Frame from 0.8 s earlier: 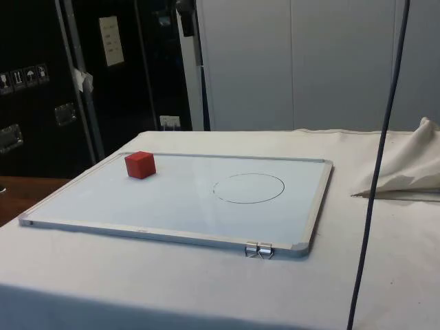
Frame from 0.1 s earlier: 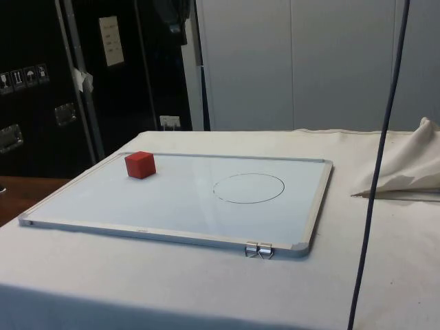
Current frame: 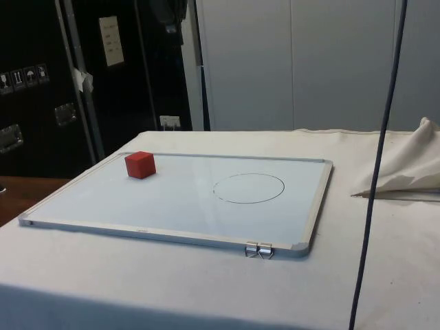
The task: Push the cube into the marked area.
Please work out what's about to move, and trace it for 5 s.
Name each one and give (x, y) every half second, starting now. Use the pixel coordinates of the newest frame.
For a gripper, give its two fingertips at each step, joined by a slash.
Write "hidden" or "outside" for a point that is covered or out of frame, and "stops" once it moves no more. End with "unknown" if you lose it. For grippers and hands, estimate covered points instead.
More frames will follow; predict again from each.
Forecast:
red cube: (140, 165) (140, 165) (140, 165) (140, 165) (140, 165) (140, 165) (140, 165) (142, 165) (149, 166) (163, 169) (180, 169)
robot gripper: (176, 45)/(178, 44) (150, 59)/(152, 59) (134, 84)/(137, 83) (121, 107)/(123, 106) (116, 123)/(118, 122) (117, 141)/(119, 141) (123, 158)/(126, 157) (130, 166)/(132, 165) (139, 161)/(141, 161) (151, 169)/(153, 168) (167, 173)/(169, 172)

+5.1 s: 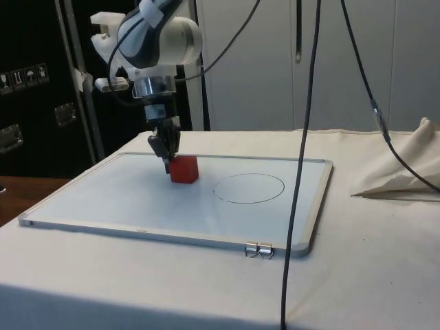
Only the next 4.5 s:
red cube: (184, 169) (206, 169) (224, 170) (233, 173) (234, 175) stops
robot gripper: (170, 173)/(173, 173) (195, 169)/(196, 168) (218, 166)/(220, 165) (238, 166)/(239, 165) (243, 165)/(244, 164) (237, 155)/(239, 154) (231, 145)/(233, 145) (222, 137)/(224, 136) (212, 129)/(214, 129) (202, 122)/(204, 121)

